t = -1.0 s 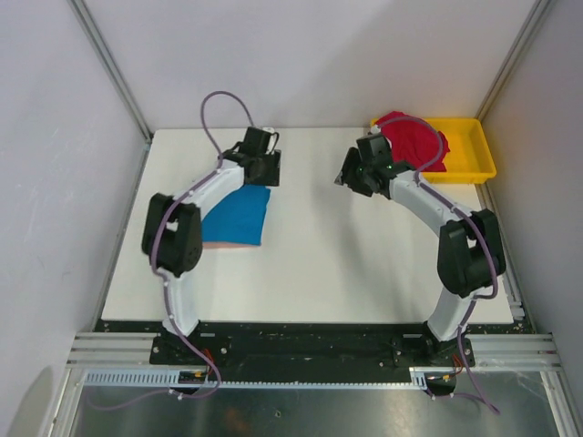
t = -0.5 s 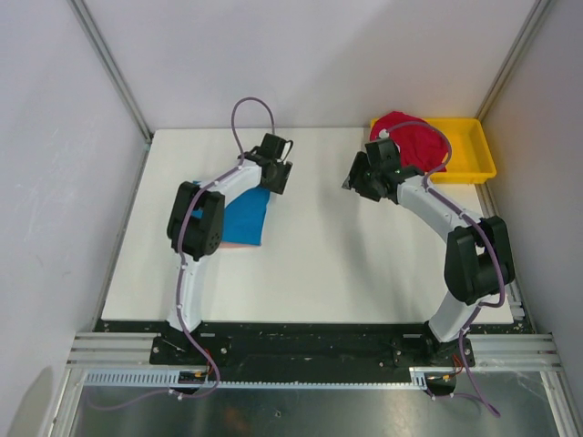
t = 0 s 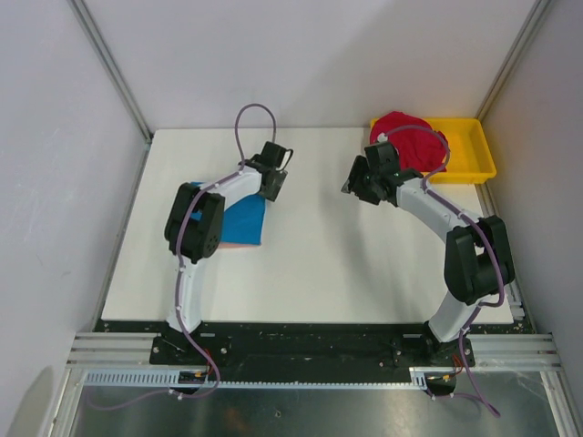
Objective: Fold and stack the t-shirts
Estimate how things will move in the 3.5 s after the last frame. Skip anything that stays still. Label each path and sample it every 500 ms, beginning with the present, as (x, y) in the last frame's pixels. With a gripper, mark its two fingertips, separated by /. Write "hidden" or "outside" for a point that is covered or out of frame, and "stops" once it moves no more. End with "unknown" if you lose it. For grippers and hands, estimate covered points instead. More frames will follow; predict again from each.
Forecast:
folded blue t-shirt: (227, 214) (212, 224) (184, 243) (176, 249) stops
folded pink t-shirt: (226, 217) (211, 227) (184, 245) (177, 250) stops
robot's left gripper: (252, 190)/(267, 196) (232, 202)/(248, 212) (202, 223)/(219, 232) (208, 222)/(227, 229) (207, 203)/(223, 202) (201, 234)/(208, 231) (206, 225)/(217, 221) (240, 215)/(268, 213)
robot's right gripper: (344, 190)/(360, 197) (343, 194)/(358, 201) (332, 196)/(347, 203) (327, 199)/(343, 205) (328, 199)/(343, 204) (327, 200)/(343, 205) (329, 202)/(345, 207) (332, 200)/(348, 206)

